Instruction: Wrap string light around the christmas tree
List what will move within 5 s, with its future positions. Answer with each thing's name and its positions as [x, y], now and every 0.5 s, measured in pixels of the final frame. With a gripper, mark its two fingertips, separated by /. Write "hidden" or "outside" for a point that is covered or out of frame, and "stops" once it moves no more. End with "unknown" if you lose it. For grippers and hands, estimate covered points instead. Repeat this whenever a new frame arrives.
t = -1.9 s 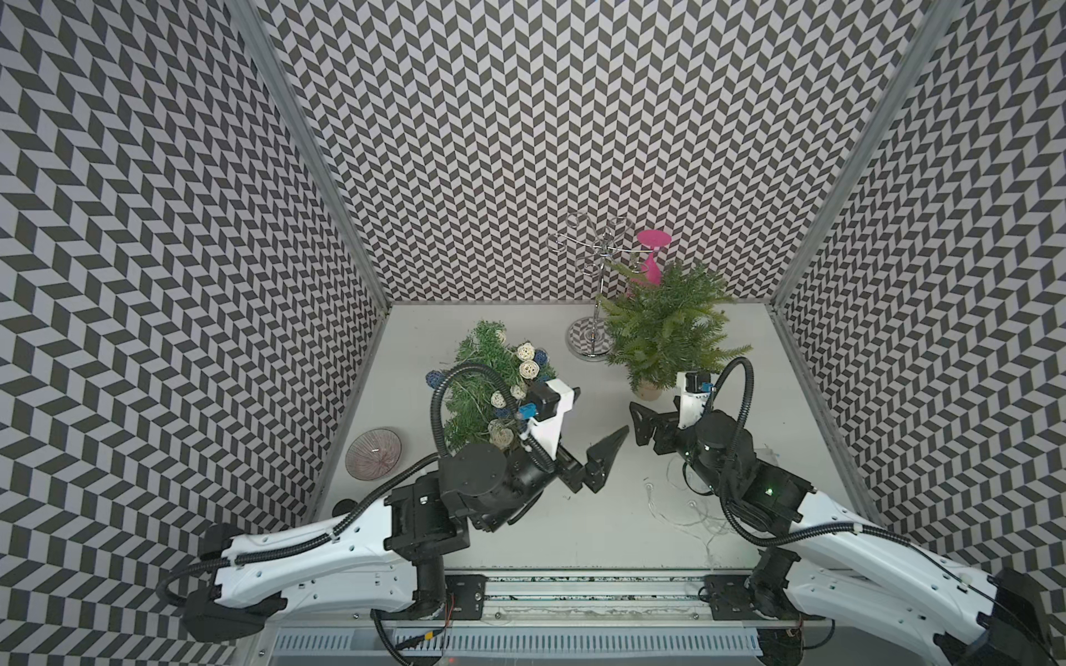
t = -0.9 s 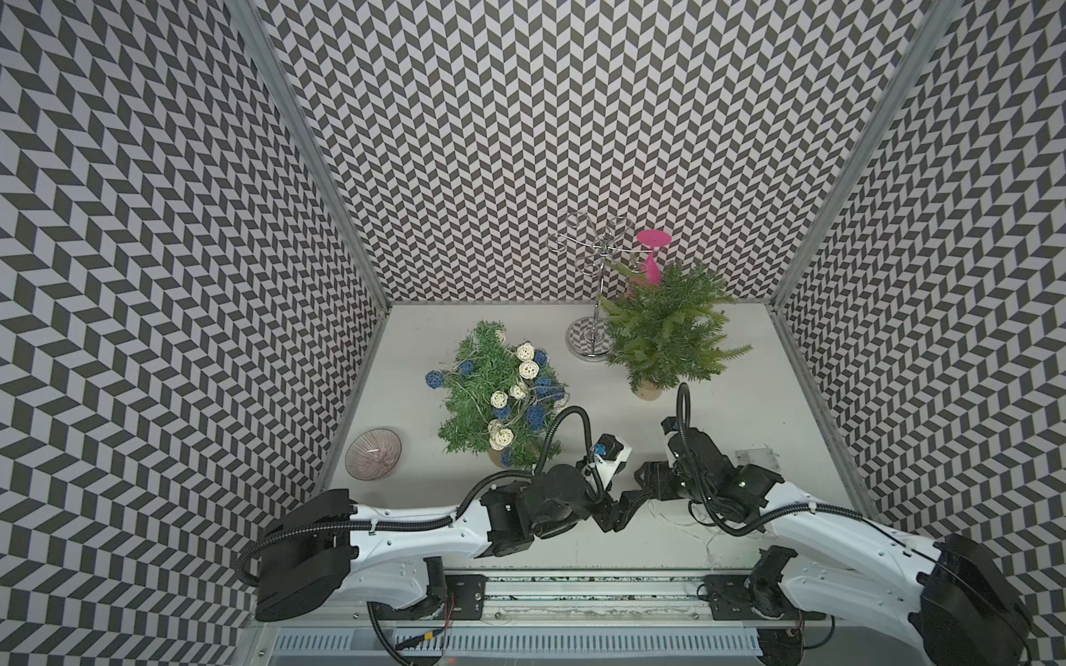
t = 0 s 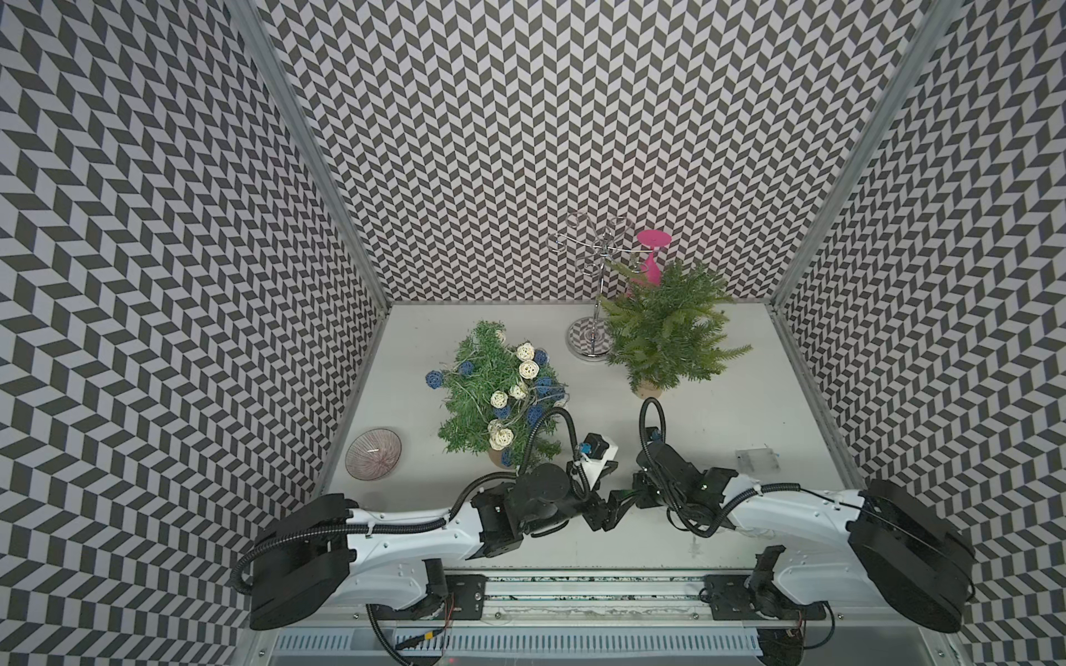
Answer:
clear string light with battery box: [713, 500] [713, 500] [713, 500] [713, 500] [713, 500] [713, 500] [713, 500] [709, 498] [694, 491] stops
left gripper: [616, 465]/[640, 495] [616, 468]/[640, 496] [633, 500]/[650, 528] [628, 496]/[645, 524] [621, 491]/[638, 518] [626, 493]/[641, 519] [624, 493]/[639, 519] [623, 490]/[638, 517] [640, 488]/[657, 523] [674, 478]/[683, 491] [666, 462]/[675, 475]
right gripper: [633, 478]/[636, 501] [616, 455]/[625, 480] [643, 475]/[651, 503] [646, 483]/[651, 509] [645, 465]/[650, 495] [658, 468]/[661, 498] [659, 470]/[662, 500] [658, 462]/[665, 491] [658, 442]/[668, 470] [659, 437]/[663, 446] [662, 439]/[665, 446]

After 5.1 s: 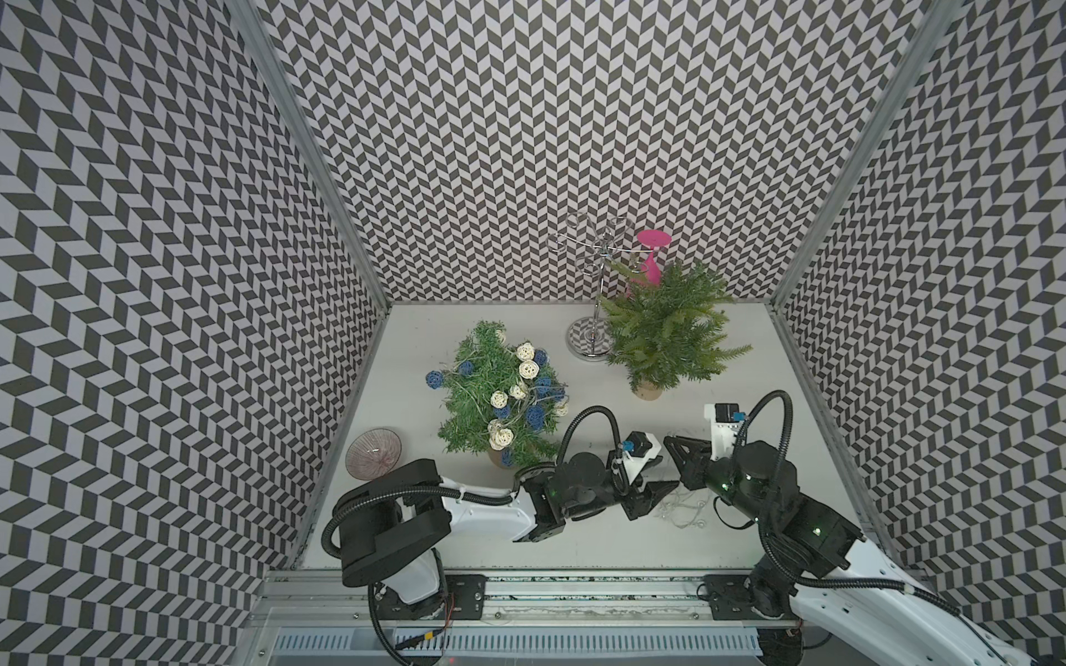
clear string light with battery box: [686, 493] [683, 493] [678, 492] [674, 489] [672, 487] [669, 483] [661, 460] [652, 437] [648, 414] stops
left gripper: [665, 458]/[680, 483] [664, 458]/[672, 471] [649, 452]/[652, 457] [645, 441]/[648, 446] [648, 431]/[651, 436] [651, 418]/[653, 423] [645, 367]/[648, 372] [640, 315]/[643, 320] [642, 277]/[646, 282] [636, 264]/[639, 270] [630, 314]/[636, 321]
right gripper: [663, 438]/[666, 445] [663, 438]/[666, 445] [655, 441]/[667, 440] [648, 445]/[663, 439] [645, 447]/[658, 440] [643, 446]/[655, 438] [676, 390]/[685, 384] [709, 333]/[715, 331] [724, 293]/[730, 291] [736, 280]/[743, 279] [738, 278]/[745, 276]

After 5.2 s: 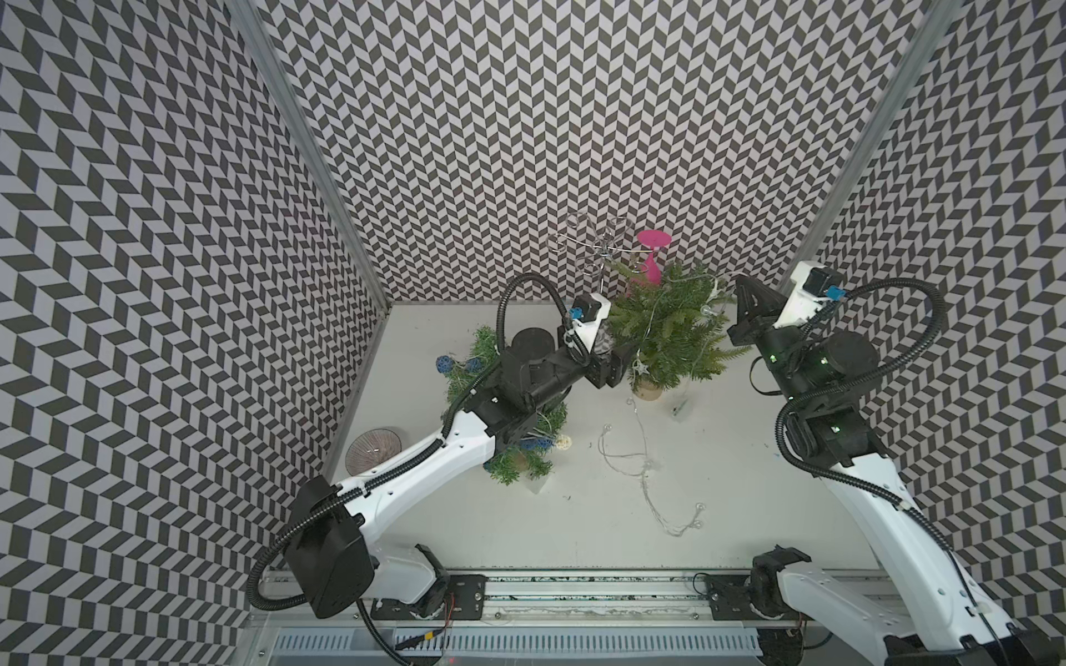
plain green christmas tree: [670, 328] [670, 328] [670, 328] [670, 328] [668, 328] [663, 327] [646, 325] [645, 325] [644, 327] stops
left gripper: [630, 340]/[636, 346] [648, 348]/[655, 356] [661, 352]/[667, 359] [650, 336]/[656, 342] [644, 325]/[651, 330] [647, 321]/[654, 326] [639, 312]/[646, 317] [634, 316]/[640, 321] [631, 317]/[638, 322] [628, 311]/[635, 316] [631, 322]/[637, 327]

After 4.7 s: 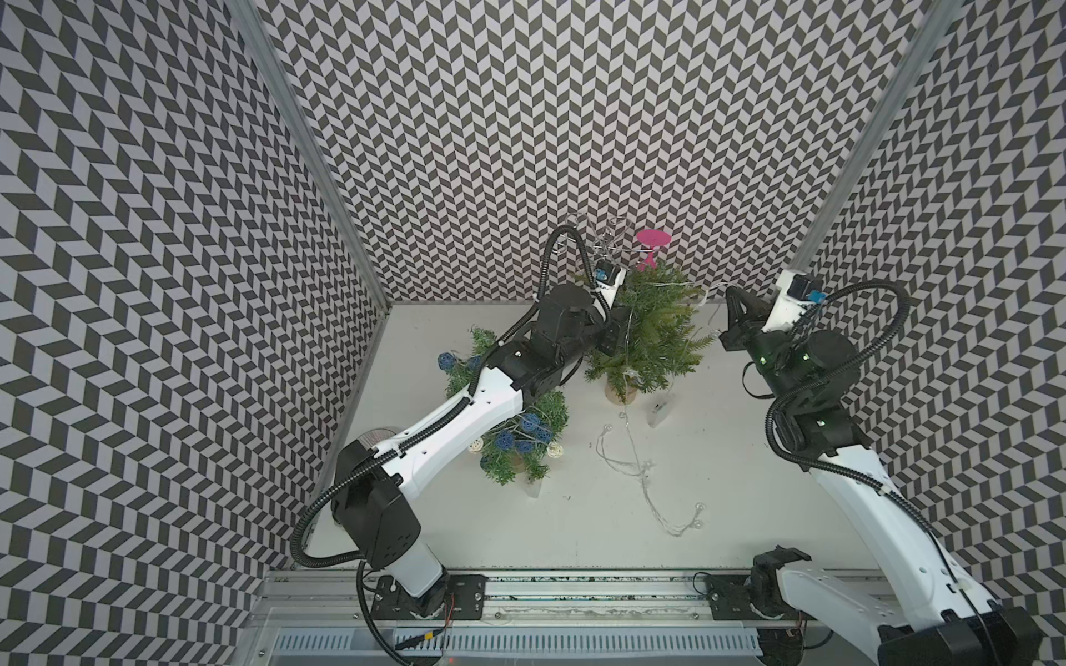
clear string light with battery box: [643, 403] [646, 403] [646, 403] [646, 403] [646, 403] [646, 403] [646, 403] [644, 396] [642, 388] [640, 381] [637, 372]
left gripper: [626, 306]/[633, 311] [635, 336]/[641, 341] [635, 343]/[650, 351] [641, 363]/[682, 389] [620, 412]/[651, 428] [630, 399]/[649, 406] [638, 391]/[647, 394] [632, 370]/[639, 373] [623, 348]/[630, 350] [614, 326]/[621, 328] [604, 300]/[611, 302]
right gripper: [726, 288]/[731, 286] [713, 283]/[718, 281] [713, 283]/[718, 281] [711, 283]/[716, 282] [710, 286]/[715, 285] [710, 286]/[715, 285] [710, 288]/[715, 286] [712, 282]/[717, 280] [715, 275]/[720, 273] [717, 267]/[722, 266] [721, 262]/[726, 260]

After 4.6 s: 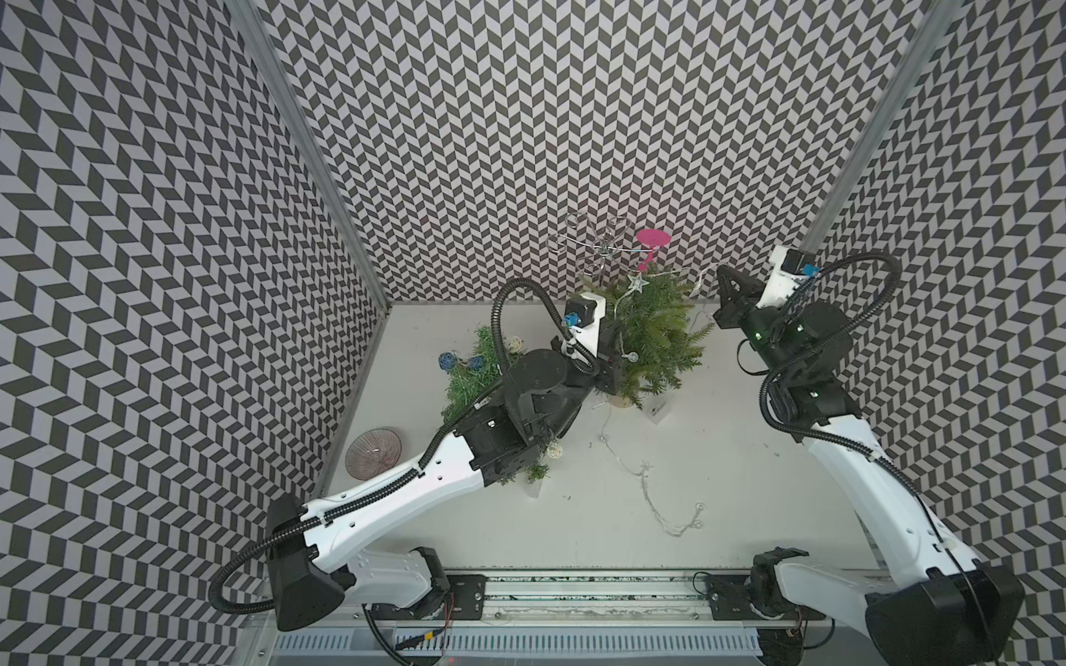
clear string light with battery box: [640, 380] [636, 371] [633, 363] [630, 355] [631, 353] [631, 357] [631, 361] [631, 364] [631, 367] stops
left gripper: [613, 323]/[620, 325] [603, 296]/[610, 298] [593, 270]/[600, 271] [576, 243]/[582, 245] [566, 241]/[573, 243] [571, 247]/[578, 249] [580, 253]/[586, 256] [583, 264]/[596, 269] [586, 274]/[607, 281] [590, 289]/[615, 297] [596, 313]/[617, 321]
right gripper: [718, 266]/[723, 265] [721, 261]/[726, 260] [725, 256]/[730, 255] [728, 247]/[733, 245] [715, 246]/[720, 245] [702, 275]/[708, 272] [688, 311]/[696, 306] [663, 357]/[680, 347] [638, 403]/[663, 387] [617, 440]/[649, 420] [614, 440]/[644, 420]

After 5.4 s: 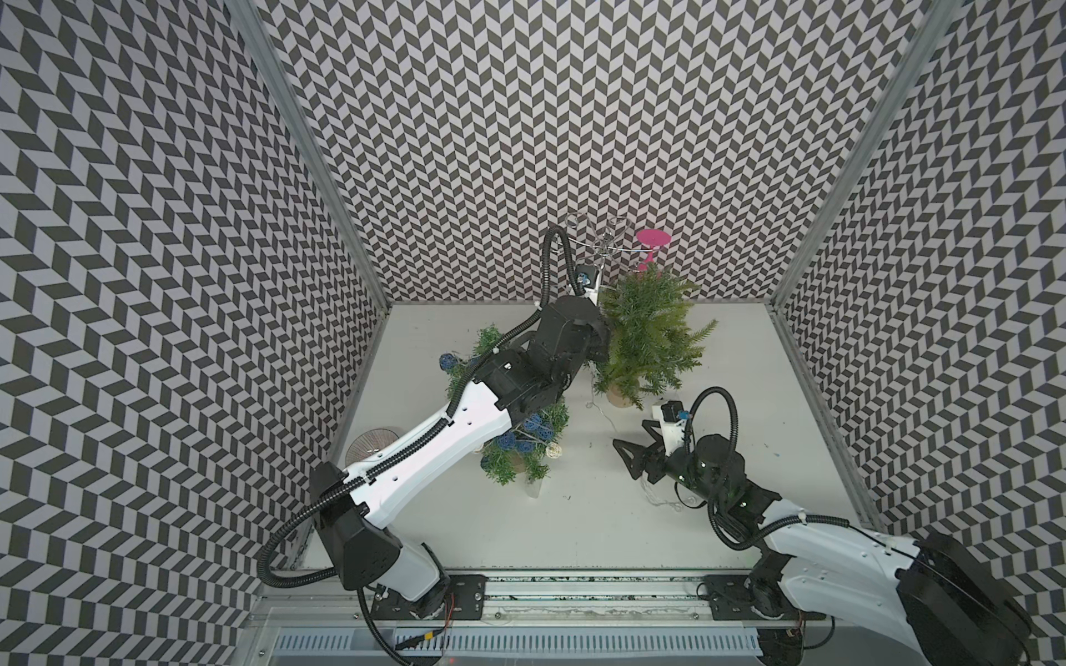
plain green christmas tree: [645, 335] [641, 335] [630, 342] [623, 347] [627, 342] [620, 344] [613, 338] [616, 341] [629, 344] [640, 346] [642, 346]
left gripper: [593, 313]/[615, 321] [588, 306]/[600, 311] [585, 308]/[596, 313] [584, 310]/[594, 315] [586, 315]/[596, 320] [579, 326]/[589, 331] [578, 329]/[588, 334] [583, 336]/[593, 341] [579, 333]/[593, 339] [574, 329]/[593, 336] [561, 325]/[593, 334]
right gripper: [613, 441]/[643, 421] [611, 440]/[641, 421] [609, 443]/[639, 423] [610, 441]/[642, 421] [621, 412]/[658, 395] [629, 366]/[664, 342] [614, 366]/[643, 344] [622, 374]/[643, 354] [638, 380]/[654, 363] [652, 385]/[664, 370] [656, 386]/[667, 371]

